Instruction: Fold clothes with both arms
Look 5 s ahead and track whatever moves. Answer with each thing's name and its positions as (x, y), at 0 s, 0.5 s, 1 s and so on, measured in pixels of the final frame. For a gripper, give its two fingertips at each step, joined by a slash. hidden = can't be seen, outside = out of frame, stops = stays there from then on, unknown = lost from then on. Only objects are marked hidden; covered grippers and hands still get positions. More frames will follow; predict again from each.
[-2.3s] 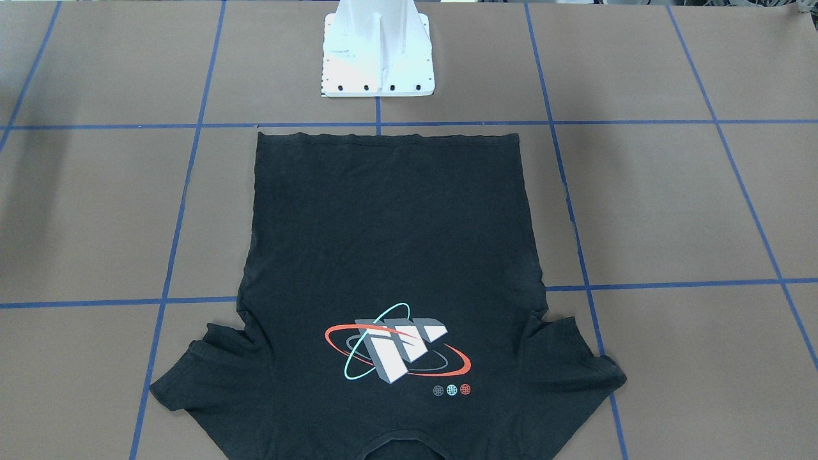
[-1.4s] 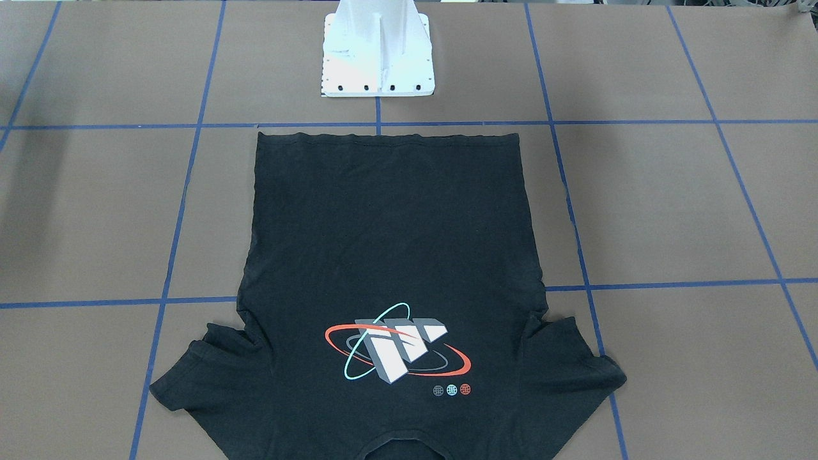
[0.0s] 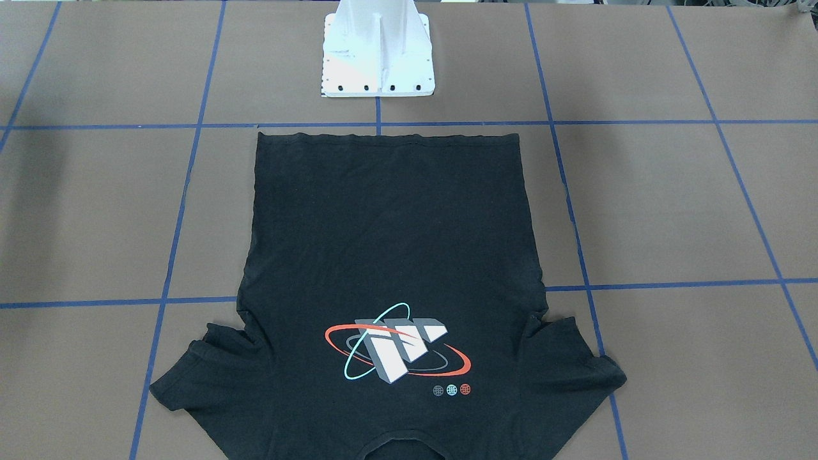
robot's left gripper: outside outside outside/(813, 160) outside/(812, 161) outside/(811, 160) outside/(811, 159) outside/(811, 159) outside/(811, 158) outside/(811, 158) stops
robot's right gripper: outside (40, 319)/outside (106, 359)/(51, 372) (147, 373)/(94, 388) (164, 387)/(115, 397) (167, 392)/(123, 401) (173, 392)/(135, 400) (161, 398)/(158, 398) (197, 396)/(196, 396) (287, 373)/(287, 373) (315, 380)/(314, 380)

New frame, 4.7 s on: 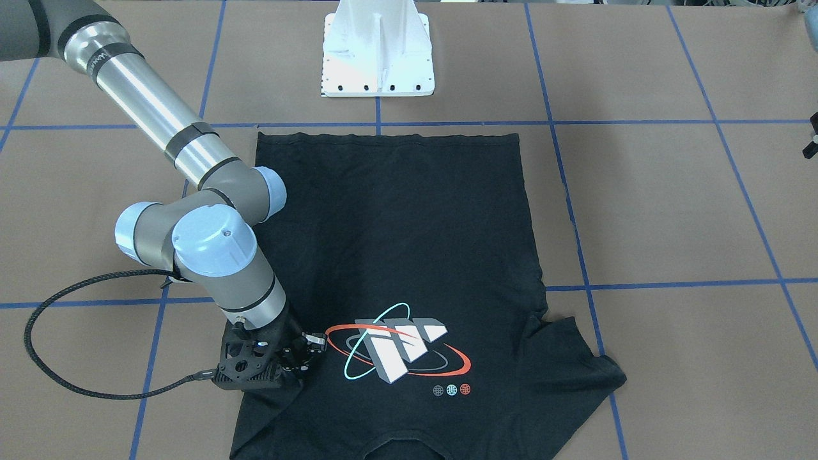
robot's left gripper: outside/(806, 157) outside/(798, 160) (774, 219)/(723, 195) (700, 299)/(652, 276) (689, 346)/(641, 329) (677, 371)/(637, 363) (646, 373)/(616, 367) (632, 374)/(614, 370) (632, 383)/(614, 380) (626, 381)/(607, 378) (624, 381)/(608, 378)
robot's right gripper: (304, 377)/(303, 377) (321, 380)/(320, 380) (330, 375)/(327, 375) (353, 350)/(311, 350) (336, 311)/(286, 314) (311, 288)/(262, 293) stops

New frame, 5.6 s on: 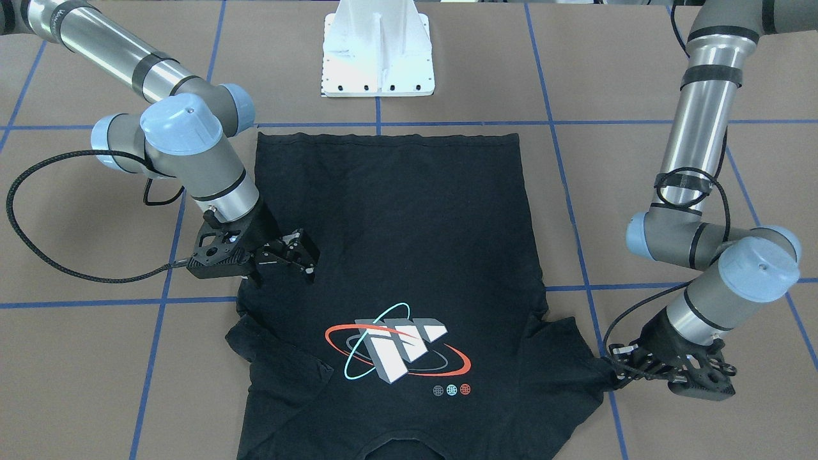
robot's left gripper: (615, 381)/(614, 381) (572, 362)/(571, 362) (503, 355)/(502, 355) (488, 365)/(488, 365) (492, 347)/(465, 346) (499, 267)/(460, 258) (502, 228)/(466, 217) (506, 221)/(471, 209) (508, 223)/(472, 212) stops
robot's right gripper: (312, 284)/(264, 288) (309, 283)/(262, 288) (306, 285)/(258, 289) (304, 286)/(256, 289) (284, 270)/(240, 269) (268, 213)/(235, 203) (265, 168)/(241, 153) (271, 142)/(250, 127) (273, 138)/(254, 124) (270, 140)/(253, 128) (267, 141)/(255, 132)

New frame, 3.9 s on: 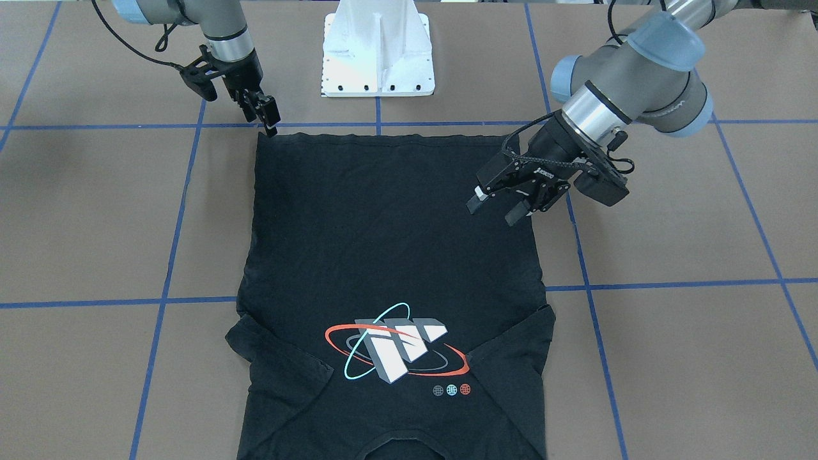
black printed t-shirt: (392, 307) (392, 307) (392, 307) (392, 307) (392, 307) (389, 303) (380, 295) (371, 287) stops
robot's left gripper: (507, 223)/(472, 211) (507, 224)/(472, 213) (510, 227)/(475, 216) (512, 228)/(477, 218) (513, 225)/(478, 215) (528, 181)/(496, 170) (522, 132)/(490, 129) (509, 115)/(479, 117) (508, 114)/(481, 119) (502, 114)/(480, 119) (498, 115)/(481, 119)
robot's right gripper: (273, 138)/(253, 124) (271, 140)/(253, 127) (268, 141)/(255, 132) (265, 139)/(261, 136) (263, 138)/(263, 138) (263, 129)/(263, 129) (249, 111)/(249, 111) (242, 105)/(242, 105) stops

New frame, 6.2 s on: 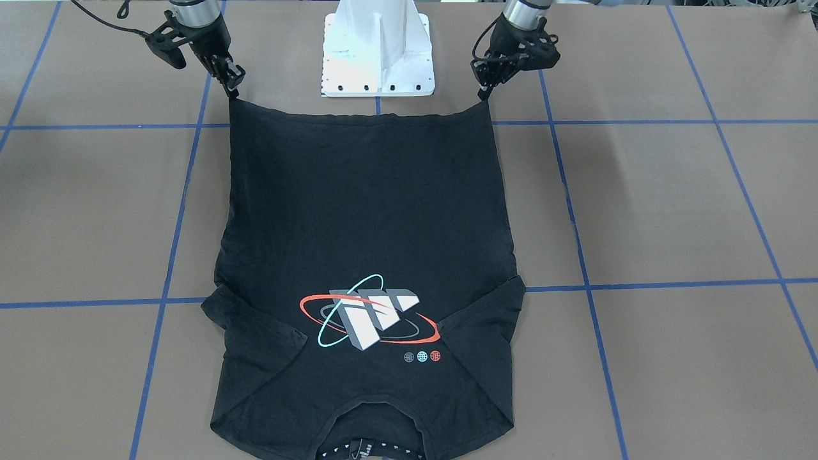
black printed t-shirt: (366, 282) (363, 259) (365, 247) (366, 244) (366, 243) (365, 258) (364, 273) (365, 291) (366, 306) stops
robot's left gripper: (482, 95)/(481, 95) (476, 62)/(476, 62) (480, 50)/(480, 50) (484, 46)/(484, 47) (474, 54)/(474, 54) (506, 93)/(506, 93) (532, 152)/(532, 152) (538, 224)/(537, 224) (554, 262)/(553, 262) (552, 293)/(551, 293) (550, 322)/(550, 322)
robot's right gripper: (233, 98)/(233, 98) (231, 77)/(231, 77) (234, 62)/(234, 62) (233, 56)/(233, 56) (210, 74)/(210, 74) (189, 108)/(189, 108) (176, 149)/(176, 149) (168, 209)/(168, 209) (163, 259)/(163, 259) (173, 312)/(173, 312) (177, 336)/(177, 336)

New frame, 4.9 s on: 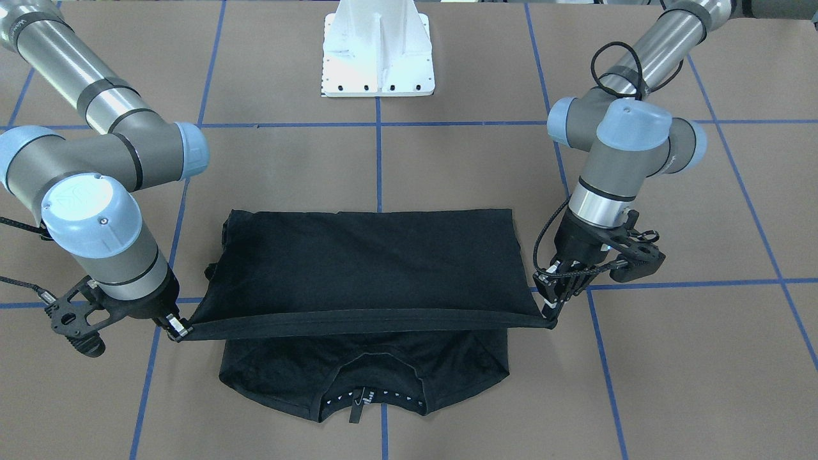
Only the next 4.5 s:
robot's left gripper: (549, 315)/(549, 315) (555, 334)/(554, 334) (565, 339)/(551, 344) (565, 337)/(549, 342) (564, 329)/(548, 333) stops
robot's right gripper: (176, 332)/(176, 332) (182, 347)/(182, 347) (197, 365)/(173, 340) (209, 325)/(184, 301) (237, 256)/(215, 236) (247, 242)/(226, 224) (253, 232)/(235, 216) (251, 227)/(238, 216) (248, 226)/(239, 218) (239, 218)/(239, 218)

